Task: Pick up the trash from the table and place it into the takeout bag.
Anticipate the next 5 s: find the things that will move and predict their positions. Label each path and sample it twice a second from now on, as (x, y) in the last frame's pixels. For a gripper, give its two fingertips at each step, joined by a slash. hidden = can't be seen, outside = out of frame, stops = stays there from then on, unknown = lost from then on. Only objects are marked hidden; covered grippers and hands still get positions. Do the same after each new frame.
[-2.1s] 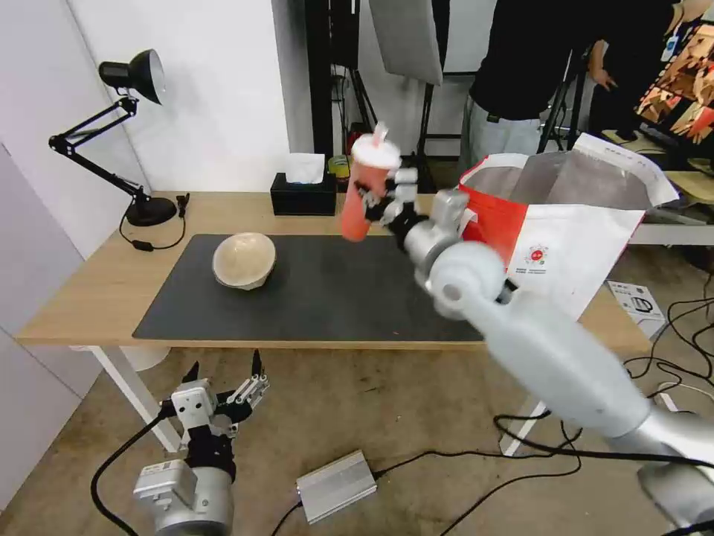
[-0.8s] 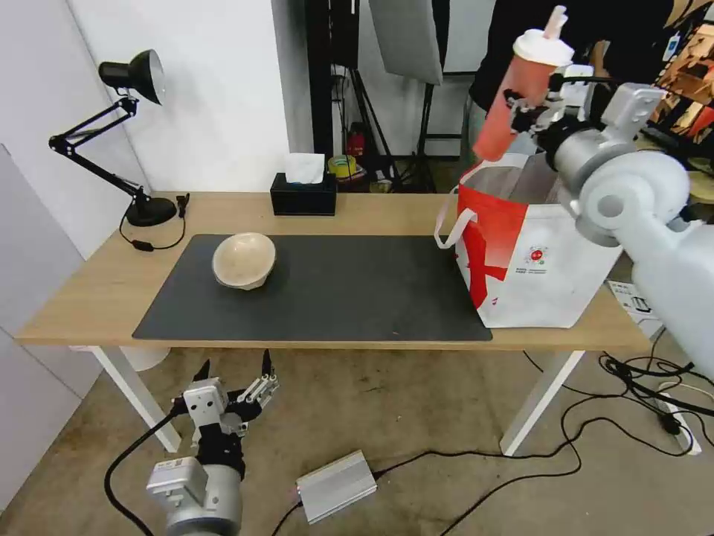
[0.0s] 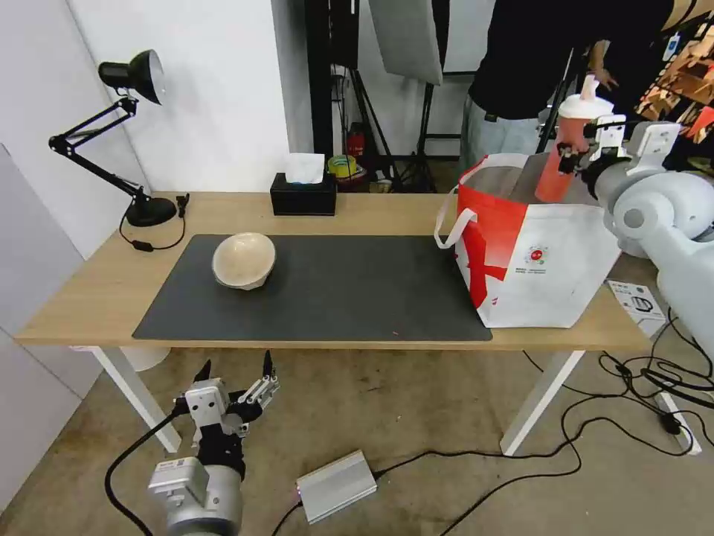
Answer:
pink drink cup with white lid: (570, 147) (576, 159) (575, 170) (564, 181) (557, 188) hidden hidden hidden hidden hidden hidden
robot's left gripper: (208, 366)/(269, 353) (216, 363)/(276, 352) (215, 363)/(276, 352) (215, 362)/(276, 352) (216, 361)/(277, 351) (216, 364)/(276, 353) (215, 363)/(276, 352) (210, 363)/(272, 351) (198, 364)/(261, 350) (184, 369)/(248, 352) (184, 371)/(248, 353)
robot's right gripper: (563, 147)/(561, 147) (576, 160)/(574, 161) (564, 175)/(562, 175) (552, 183)/(550, 184) (555, 179)/(540, 183) (569, 171)/(525, 184) (577, 171)/(526, 187) (580, 138)/(522, 154) (573, 101)/(504, 104) (534, 145)/(464, 149) (496, 238)/(433, 243)

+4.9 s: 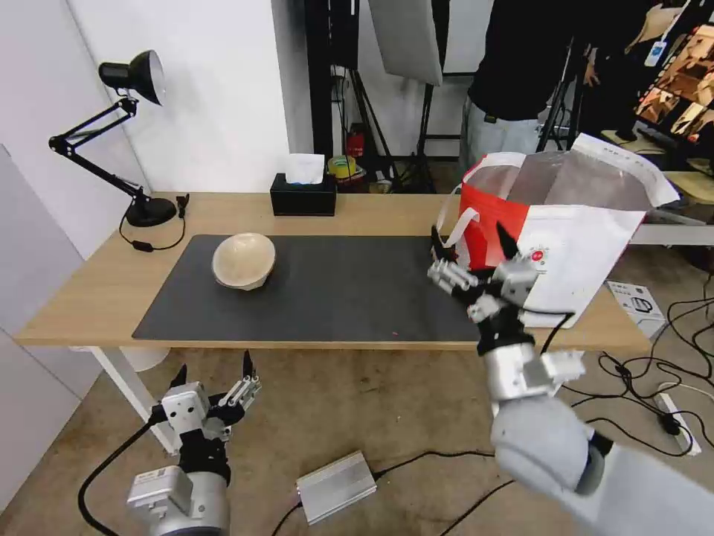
robot's left gripper: (184, 371)/(248, 353) (183, 373)/(247, 355) (185, 373)/(249, 356) (185, 373)/(249, 356) (181, 354)/(243, 333) (190, 305)/(232, 278) (220, 288)/(239, 247) (213, 298)/(232, 257) (209, 302)/(231, 263) (220, 294)/(242, 257) (232, 288)/(253, 253)
robot's right gripper: (500, 220)/(436, 224) (504, 297)/(443, 298) (497, 350)/(440, 352) (497, 359)/(439, 363) stops

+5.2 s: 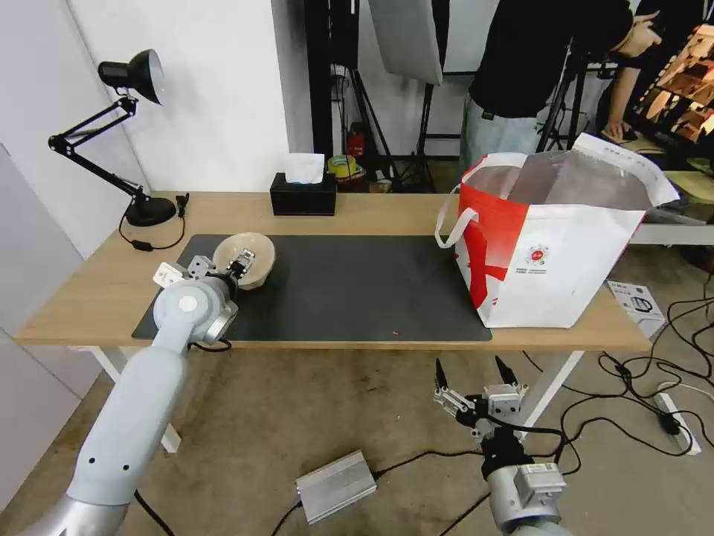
beige paper bowl: (244, 261) (250, 256) (260, 253) (270, 245) (290, 209) (347, 133) (434, 86) (507, 90) (510, 128) (513, 165) (532, 171)
robot's left gripper: (231, 289)/(253, 254) (237, 283)/(254, 255) (245, 270)/(249, 263) (248, 265)/(248, 265) (259, 232)/(259, 232) (315, 154)/(315, 154) (393, 107)/(394, 107) (463, 101)/(464, 101) (492, 138)/(492, 138) (484, 151)/(484, 151) (502, 156)/(502, 156)

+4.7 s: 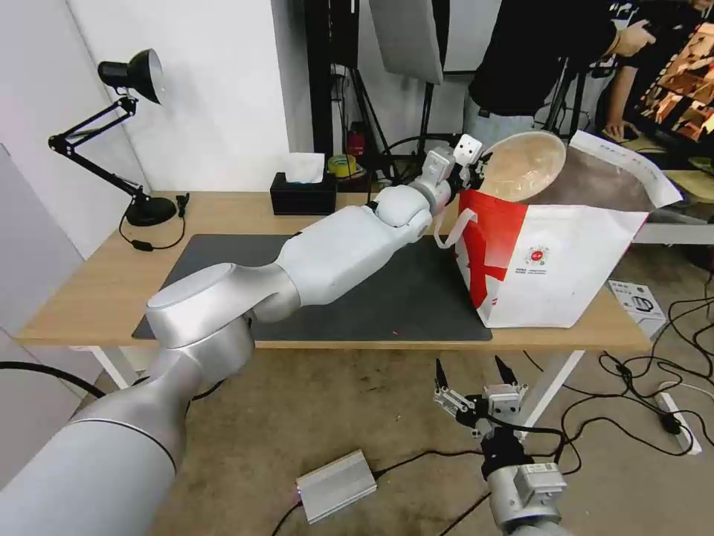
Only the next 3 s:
beige paper bowl: (521, 167) (539, 173) (527, 197) hidden hidden hidden hidden
robot's left gripper: (491, 153)/(491, 153) (508, 157)/(508, 157) (508, 160)/(519, 172) (495, 139)/(525, 173) (414, 66)/(469, 91) (253, 142)/(314, 159) (184, 266)/(252, 267)

